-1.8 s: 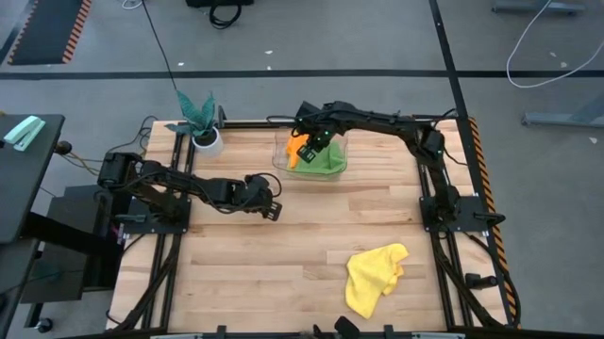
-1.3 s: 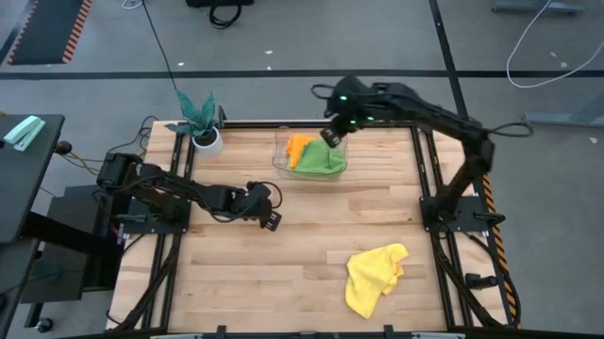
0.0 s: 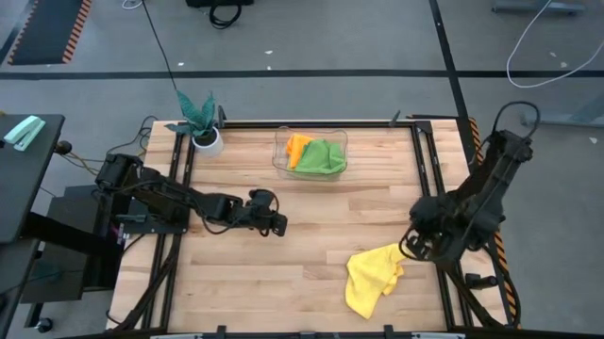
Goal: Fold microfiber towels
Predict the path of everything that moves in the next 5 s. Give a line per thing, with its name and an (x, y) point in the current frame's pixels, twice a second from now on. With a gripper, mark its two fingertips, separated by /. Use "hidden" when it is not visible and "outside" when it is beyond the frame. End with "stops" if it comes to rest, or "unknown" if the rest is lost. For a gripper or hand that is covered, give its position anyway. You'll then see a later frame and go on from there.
yellow microfiber towel: (373, 276) (373, 276) (373, 276) (373, 276) (373, 276) (373, 276) (373, 276) (373, 276) (369, 275) (364, 263) (356, 239)
robot's left gripper: (285, 217)/(286, 218) (285, 226)/(286, 226) (293, 251)/(294, 252) (308, 263)/(309, 264) (310, 267)/(312, 269) (309, 266)/(312, 268) (309, 265)/(312, 268) (309, 264)/(312, 266) (308, 270)/(311, 272) (311, 262)/(314, 264) (314, 248)/(317, 250)
robot's right gripper: (412, 225)/(413, 225) (415, 268)/(415, 267) (416, 275)/(417, 273) (403, 255)/(407, 252) (403, 255)/(406, 252) (405, 254)/(409, 251) (400, 255)/(404, 253) (395, 253)/(398, 251) (385, 251)/(385, 251) (359, 227)/(359, 227) (350, 206)/(350, 206)

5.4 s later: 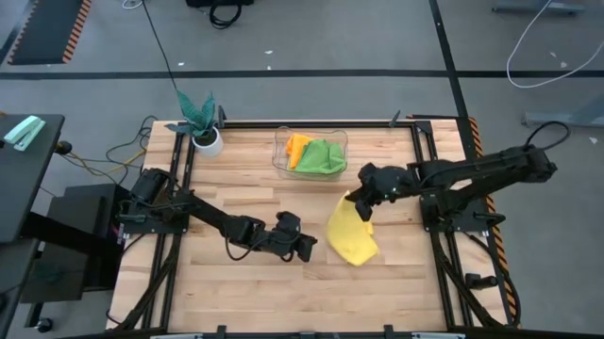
yellow microfiber towel: (351, 232) (343, 183) (351, 198) (359, 213) (367, 227) (377, 239) (382, 249) (372, 234) (360, 221) (356, 220) (354, 220)
robot's left gripper: (315, 240)/(318, 242) (316, 236)/(319, 238) (315, 200)/(319, 203) (321, 187)/(325, 190) (335, 185)/(337, 188) (337, 198)/(338, 201) (336, 208)/(337, 210) (339, 219)/(339, 221) (351, 226)/(352, 231) (339, 196)/(343, 200) (340, 185)/(344, 191)
robot's right gripper: (346, 198)/(346, 198) (360, 163)/(360, 163) (354, 170)/(354, 170) (373, 199)/(373, 199) (405, 226)/(405, 226) (425, 252)/(425, 252) (426, 264)/(426, 264) (396, 220)/(396, 220) (372, 197)/(372, 197) (378, 190)/(378, 190) (379, 195)/(379, 195)

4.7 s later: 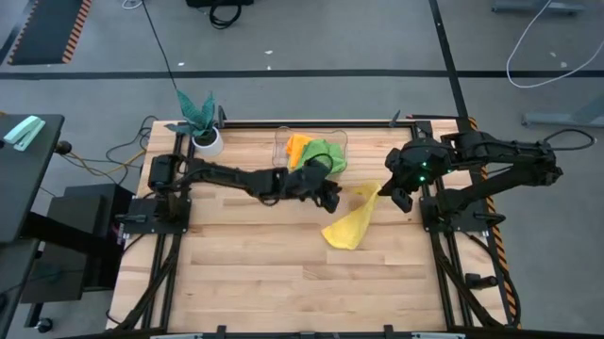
yellow microfiber towel: (354, 219) (354, 220) (350, 218) (349, 218) (348, 218) (348, 217) (349, 213) (353, 204) (354, 212) (354, 219) (355, 229)
robot's left gripper: (339, 187)/(343, 191) (340, 186)/(344, 193) (344, 186)/(347, 192) (345, 191)/(348, 197) (346, 195)/(348, 201) (346, 194)/(348, 200) (350, 197)/(351, 198) (341, 189)/(341, 189) (323, 177)/(323, 177) (312, 182)/(312, 182) (308, 222)/(308, 222)
robot's right gripper: (379, 194)/(379, 194) (379, 196)/(379, 196) (376, 191)/(376, 191) (369, 191)/(369, 191) (369, 191)/(369, 191) (367, 191)/(367, 191) (367, 191)/(367, 191) (381, 180)/(381, 180) (397, 190)/(397, 190) (404, 207)/(404, 207) (411, 238)/(411, 238)

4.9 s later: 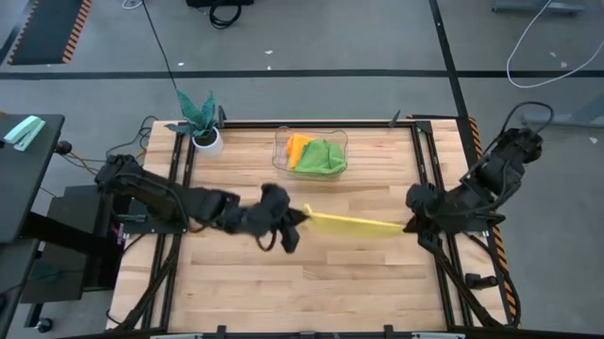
yellow microfiber towel: (355, 225) (357, 244) (355, 252) (350, 235) (346, 230) (345, 257) (343, 262) (337, 250) (339, 237) (337, 216) (335, 219)
robot's left gripper: (309, 212)/(309, 212) (309, 239)/(310, 239) (309, 244)/(310, 244) (304, 216)/(304, 216) (292, 215)/(292, 215) (288, 250)/(289, 250) (281, 259)/(281, 259) (284, 252)/(284, 253) (288, 228)/(288, 228) (290, 183)/(290, 183) (285, 175)/(286, 175)
robot's right gripper: (408, 232)/(408, 232) (416, 250)/(416, 250) (412, 247)/(412, 247) (403, 227)/(403, 227) (404, 232)/(404, 232) (414, 266)/(414, 266) (403, 255)/(403, 255) (396, 245)/(396, 245) (391, 228)/(391, 228) (388, 192)/(388, 192) (385, 180)/(385, 180)

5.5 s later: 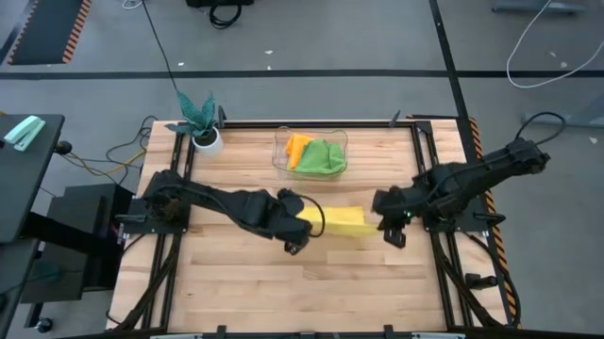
yellow microfiber towel: (334, 221) (332, 229) (330, 237) (329, 236) (327, 233) (328, 229) (331, 223) stops
robot's left gripper: (283, 220)/(283, 220) (288, 260)/(288, 260) (291, 261)/(291, 261) (287, 237)/(287, 237) (279, 235)/(279, 235) (283, 225)/(283, 226) (265, 216)/(269, 221) (267, 210)/(273, 215) (268, 214)/(271, 216) (257, 212)/(258, 213) (266, 222)/(270, 222)
robot's right gripper: (382, 229)/(382, 229) (387, 257)/(387, 257) (379, 243)/(379, 243) (369, 218)/(369, 218) (360, 215)/(360, 215) (360, 205)/(360, 205) (359, 203)/(362, 198) (364, 191)/(370, 185) (379, 201)/(384, 197) (386, 197)/(391, 193) (389, 203)/(394, 199)

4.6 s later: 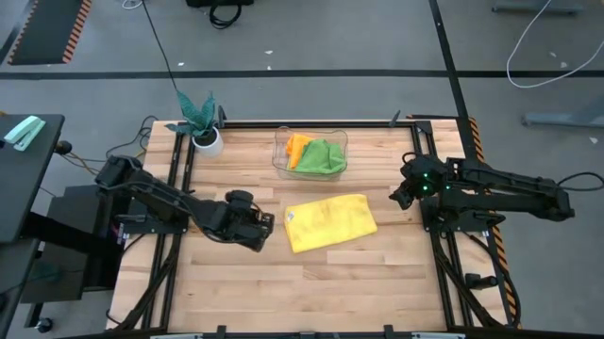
robot's left gripper: (255, 212)/(257, 212) (268, 222)/(271, 222) (271, 230)/(277, 228) (271, 231)/(278, 229) (271, 228)/(280, 226) (273, 229)/(282, 227) (275, 228)/(283, 227) (275, 228)/(283, 227) (276, 229)/(284, 229) (281, 235)/(286, 235) (284, 227)/(284, 228)
robot's right gripper: (388, 198)/(393, 193) (388, 203)/(392, 199) (378, 217)/(381, 216) (376, 214)/(381, 214) (370, 213)/(375, 213) (366, 213)/(371, 214) (363, 213)/(369, 214) (353, 210)/(359, 210) (347, 211)/(352, 211) (348, 210)/(349, 210) (347, 208)/(347, 208)

